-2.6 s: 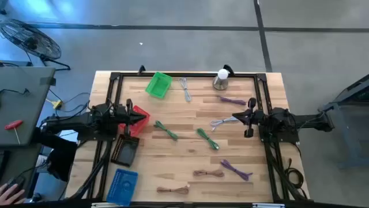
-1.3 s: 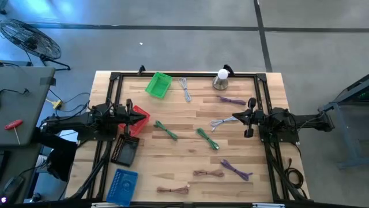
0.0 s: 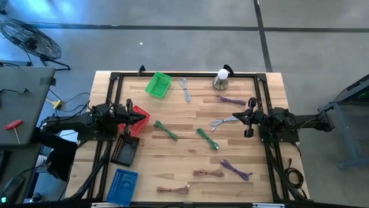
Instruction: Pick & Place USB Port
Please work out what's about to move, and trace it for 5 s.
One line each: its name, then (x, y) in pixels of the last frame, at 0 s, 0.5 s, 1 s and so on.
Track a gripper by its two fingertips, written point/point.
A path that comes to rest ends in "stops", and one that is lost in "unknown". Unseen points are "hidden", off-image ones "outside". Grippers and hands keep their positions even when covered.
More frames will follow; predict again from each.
robot's left gripper: (147, 118)/(147, 118) (147, 118)/(147, 118) (147, 118)/(147, 118) (147, 117)/(147, 117) (146, 112)/(146, 112) (141, 108)/(141, 108) (147, 106)/(147, 112) (154, 106)/(155, 113) stops
robot's right gripper: (232, 114)/(232, 114) (233, 115)/(233, 115) (235, 114)/(236, 112) (239, 106)/(239, 104) (232, 96)/(233, 94) (225, 99)/(225, 99) (223, 109)/(224, 104) (223, 120)/(223, 115) (221, 124)/(220, 120) (218, 122)/(217, 118) (221, 124)/(220, 120)

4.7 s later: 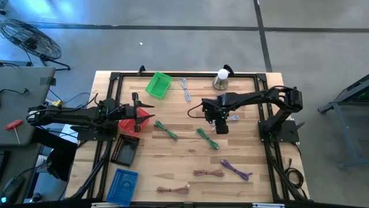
white USB cable: (225, 122) (225, 122) (213, 123) (196, 125) (176, 126) (168, 125) (171, 126) (173, 126) (173, 123) (170, 118) (165, 111)
robot's left gripper: (155, 108)/(155, 115) (155, 108)/(155, 115) (155, 109)/(155, 113) (156, 112)/(156, 115) (162, 110)/(162, 119) (174, 112)/(173, 120) (177, 119)/(175, 126) (177, 119)/(175, 127) (176, 119)/(174, 126) (176, 121)/(176, 121) (171, 109)/(171, 109)
robot's right gripper: (218, 124)/(218, 120) (221, 125)/(221, 121) (214, 121)/(214, 120) (190, 125)/(190, 125) (176, 124)/(176, 124) (172, 122)/(172, 122) (175, 124)/(175, 124) (177, 117)/(177, 117) stops

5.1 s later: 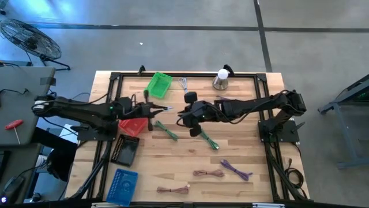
white USB cable: (164, 109) (148, 130) (138, 146) (135, 154) hidden hidden hidden hidden (130, 184) stops
robot's left gripper: (167, 108)/(167, 108) (149, 132)/(149, 132) (142, 149)/(142, 149) (138, 163)/(138, 163) (134, 176)/(134, 176) (126, 180)/(126, 180) (130, 174)/(130, 174) (131, 178)/(132, 178) (129, 170)/(134, 173) (152, 135)/(158, 141) (153, 115)/(157, 121)
robot's right gripper: (178, 114)/(178, 112) (179, 113)/(179, 112) (179, 115)/(179, 115) (181, 130)/(181, 130) (188, 147)/(188, 147) (195, 159)/(195, 159) (196, 162)/(196, 162) (195, 162)/(195, 162) (195, 162)/(194, 160) (203, 147)/(202, 142) (212, 145)/(212, 140)

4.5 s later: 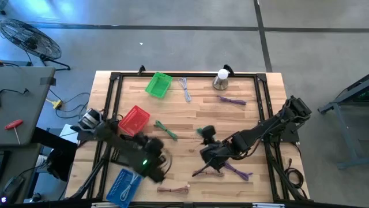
green USB cable: (208, 139) (208, 139) (208, 139) (208, 139) (208, 139) (206, 138) (209, 132) (213, 128) (210, 132) (206, 136) (206, 136)
robot's left gripper: (152, 135)/(158, 141) (153, 115)/(157, 121) (144, 116)/(146, 124) (134, 126)/(136, 133) (134, 126)/(136, 134) (137, 126)/(140, 133) (143, 124)/(145, 131) (171, 109)/(173, 117) (159, 119)/(163, 126) (167, 137)/(167, 137) (174, 199)/(174, 200)
robot's right gripper: (203, 147)/(202, 142) (212, 145)/(212, 140) (211, 141)/(212, 136) (211, 146)/(212, 142) (212, 145)/(213, 141) (212, 140)/(212, 140) (218, 133)/(218, 133) (224, 131)/(224, 131) (217, 133)/(217, 133) (214, 135)/(214, 135) (214, 136)/(214, 136)

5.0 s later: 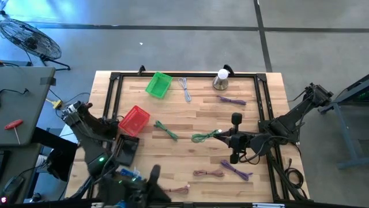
green USB cable: (206, 136) (207, 143) (208, 149) (205, 149) (202, 145) (194, 132) (180, 112) (166, 92) (161, 85) stops
robot's left gripper: (174, 199)/(174, 200) (194, 157)/(194, 157) (200, 142)/(199, 153) (208, 140)/(205, 153) (210, 139)/(207, 150) (208, 139)/(208, 139) (179, 100)/(179, 100) (167, 77)/(167, 78) (160, 80)/(161, 80) (159, 83)/(159, 84) (158, 83)/(161, 86)
robot's right gripper: (214, 136)/(214, 136) (216, 144)/(216, 144) (217, 147)/(217, 147) (212, 147)/(212, 147) (209, 143)/(209, 143) (210, 143)/(210, 139) (218, 139)/(218, 132) stops

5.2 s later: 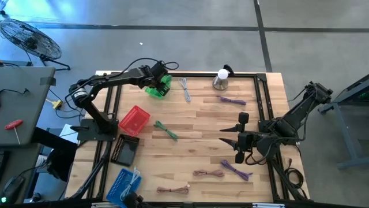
purple USB cable: (232, 101) (232, 101) (232, 101) (232, 101) (232, 101) (227, 107) (222, 113) (217, 121) (209, 129) (202, 132) (202, 132)
robot's left gripper: (156, 80)/(162, 84) (171, 75)/(175, 82) (170, 85)/(173, 94) (172, 97)/(173, 106) (171, 96)/(173, 106) (171, 98)/(172, 108) (172, 101)/(173, 111) (186, 110)/(185, 120) (187, 118)/(186, 127) (191, 126)/(187, 136) (196, 130)/(192, 139)
robot's right gripper: (219, 138)/(220, 131) (232, 111)/(234, 105) (231, 98)/(233, 93) (235, 107)/(236, 103) (236, 107)/(237, 103) (235, 108)/(235, 108) (231, 116)/(231, 116) (221, 122)/(221, 122) (211, 130)/(211, 130) (206, 132)/(206, 132) (206, 132)/(206, 132)

